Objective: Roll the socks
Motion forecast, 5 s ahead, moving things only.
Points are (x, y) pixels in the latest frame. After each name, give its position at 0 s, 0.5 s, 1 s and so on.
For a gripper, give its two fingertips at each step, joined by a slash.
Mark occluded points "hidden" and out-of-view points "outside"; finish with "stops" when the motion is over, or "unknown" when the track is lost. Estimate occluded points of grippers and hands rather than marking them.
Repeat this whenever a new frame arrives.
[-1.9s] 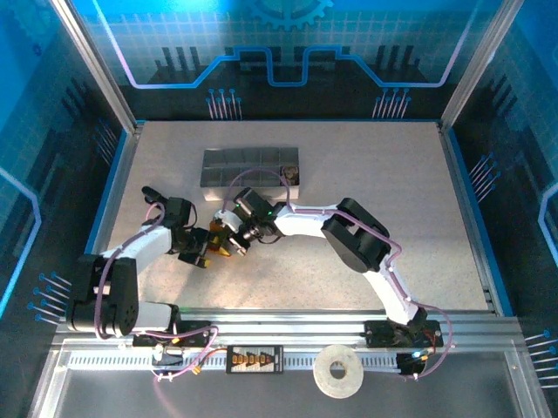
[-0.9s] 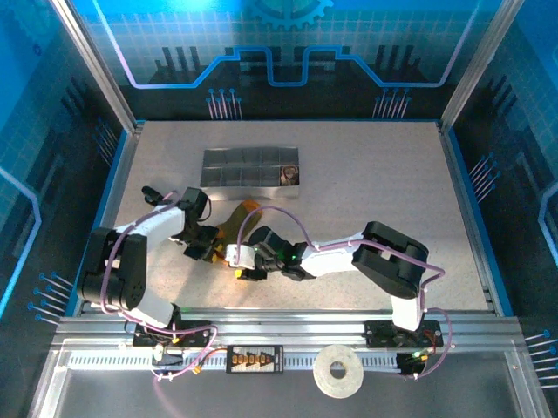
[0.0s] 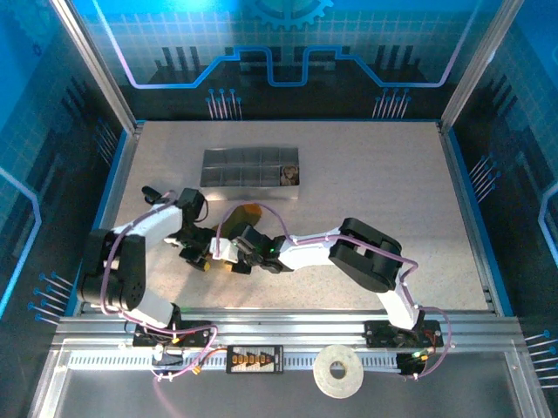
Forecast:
robot's left gripper: (207, 267)/(216, 253) (195, 264)/(205, 244) (205, 257)/(212, 242) (209, 255)/(215, 242) (213, 251)/(218, 242) (213, 250)/(218, 241) (213, 249)/(219, 241) (206, 251)/(217, 234) (200, 243)/(209, 222) (207, 246)/(214, 229) (210, 242)/(216, 229)
robot's right gripper: (228, 256)/(228, 255) (225, 253)/(226, 252) (225, 251)/(225, 251) (226, 250)/(226, 250) (242, 263)/(246, 252) (225, 258)/(227, 242) (225, 249)/(227, 238) (226, 245)/(227, 242) (227, 244)/(228, 242) (228, 241)/(229, 240) (229, 239)/(230, 238)

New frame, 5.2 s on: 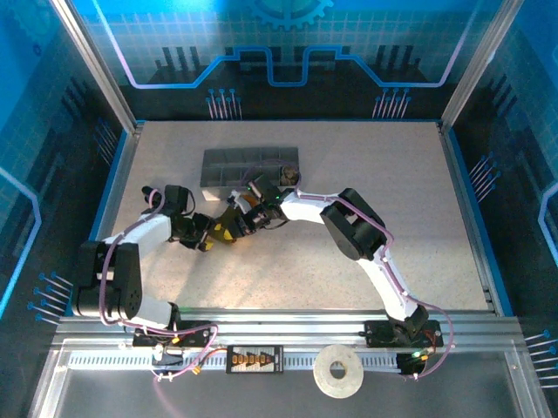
olive and orange socks: (232, 220) (233, 220) (247, 234) (251, 238) (252, 238) (251, 238) (247, 236) (247, 234) (248, 232) (248, 233) (249, 237)
robot's left gripper: (212, 242)/(218, 230) (218, 239)/(223, 233) (231, 256)/(234, 251) (239, 265)/(241, 261) (239, 264)/(242, 260) (235, 264)/(241, 254) (215, 255)/(226, 234) (227, 251)/(238, 234) (226, 254)/(237, 238) (233, 247)/(236, 244) (235, 257)/(237, 254)
robot's right gripper: (229, 238)/(230, 238) (230, 238)/(232, 238) (251, 262)/(255, 251) (254, 266)/(257, 248) (250, 266)/(252, 253) (251, 259)/(251, 258) (250, 256)/(250, 255) (246, 249)/(246, 249) (246, 250)/(247, 249) (247, 249)/(248, 248) (265, 273)/(270, 258)

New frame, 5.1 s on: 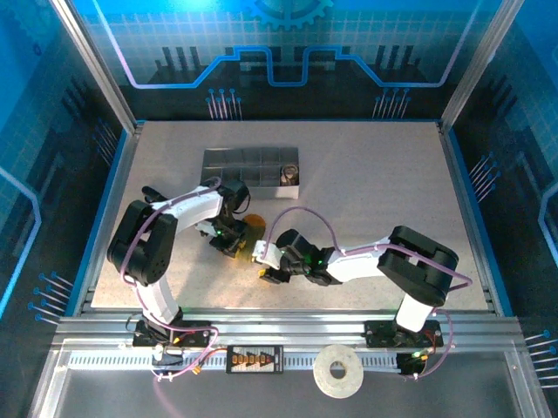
olive and orange socks: (249, 238) (246, 236) (245, 235) (244, 234) (244, 233) (246, 233) (246, 233) (245, 233) (243, 233) (242, 232) (236, 229)
robot's left gripper: (235, 258)/(237, 254) (235, 257)/(238, 254) (234, 256)/(237, 253) (224, 257)/(239, 238) (223, 259)/(235, 242) (230, 255)/(239, 241) (234, 255)/(242, 243) (236, 251)/(244, 240) (237, 250)/(243, 241) (236, 249)/(242, 241) (222, 253)/(232, 237)
robot's right gripper: (262, 271)/(267, 255) (247, 262)/(252, 247) (248, 254)/(248, 254) (249, 255)/(250, 254) (250, 253)/(250, 252) (249, 252)/(250, 251) (257, 262)/(262, 252) (252, 259)/(256, 245) (249, 252)/(253, 239) (247, 249)/(250, 237) (242, 244)/(243, 242)

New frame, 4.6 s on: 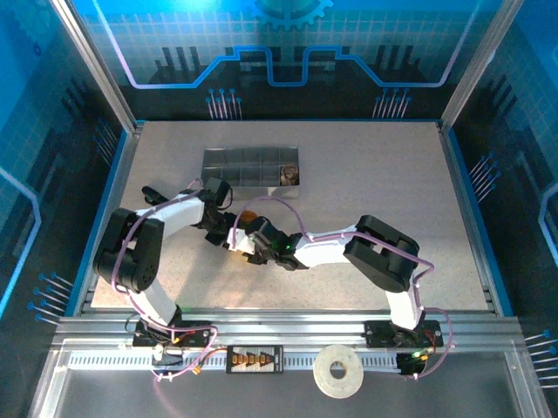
olive and orange socks: (242, 232) (235, 228) (231, 225) (231, 224) (232, 222) (235, 226) (238, 233) (237, 240) (234, 242) (229, 244) (225, 243)
robot's left gripper: (235, 248)/(241, 241) (219, 254)/(230, 235) (213, 255)/(223, 234) (218, 244)/(225, 226) (221, 244)/(229, 228) (228, 238)/(232, 231) (233, 249)/(238, 241) (234, 255)/(238, 248) (234, 256)/(237, 249) (220, 266)/(229, 247) (215, 269)/(223, 245)
robot's right gripper: (246, 246)/(248, 239) (242, 244)/(243, 242) (238, 238)/(239, 236) (237, 236)/(237, 235) (237, 236)/(238, 235) (238, 235)/(239, 235) (261, 270)/(266, 255) (243, 258)/(245, 242) (239, 251)/(240, 244) (234, 252)/(234, 252) (232, 250)/(232, 249)

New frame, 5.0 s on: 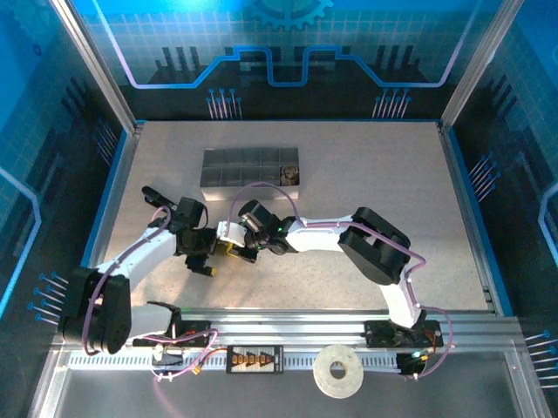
olive and orange socks: (225, 243) (224, 242) (224, 240) (224, 241) (221, 244) (219, 247) (213, 248) (216, 246) (219, 245) (223, 245) (232, 231)
robot's left gripper: (215, 268)/(223, 244) (214, 264)/(221, 241) (215, 259)/(219, 244) (218, 256)/(220, 248) (218, 255)/(220, 248) (212, 261)/(214, 249) (195, 275)/(200, 250) (207, 261)/(212, 243) (209, 257)/(217, 240) (217, 247)/(218, 244) (230, 232)/(232, 226)
robot's right gripper: (232, 249)/(232, 249) (231, 248)/(231, 248) (231, 247)/(231, 247) (245, 264)/(246, 247) (236, 258)/(236, 240) (229, 252)/(229, 251) (227, 254)/(228, 253) (227, 251)/(228, 250) (229, 249)/(229, 249) (229, 249)/(234, 248) (253, 215)/(273, 220)

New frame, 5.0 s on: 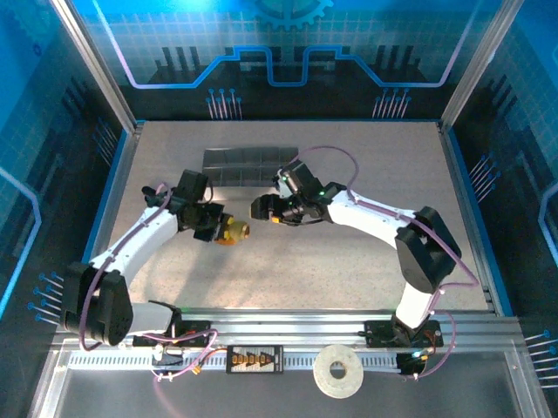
olive and orange socks: (232, 231) (240, 202) (244, 190) (252, 193) (251, 193) (250, 194) (250, 195) (249, 194) (257, 187) (263, 174) (271, 177)
robot's left gripper: (230, 232)/(231, 227) (245, 202)/(245, 196) (248, 189)/(247, 183) (250, 195)/(250, 188) (251, 194)/(250, 187) (250, 194)/(250, 187) (250, 196)/(249, 189) (249, 196)/(248, 189) (245, 204)/(246, 178) (226, 212)/(229, 186) (223, 221)/(227, 195)
robot's right gripper: (253, 216)/(273, 220) (246, 199)/(258, 227) (240, 179)/(247, 210) (255, 171)/(262, 196) (257, 175)/(263, 207) (246, 175)/(251, 199) (248, 183)/(253, 198) (250, 187)/(253, 195) (258, 189)/(260, 192) (264, 150)/(268, 150) (271, 174)/(275, 172)

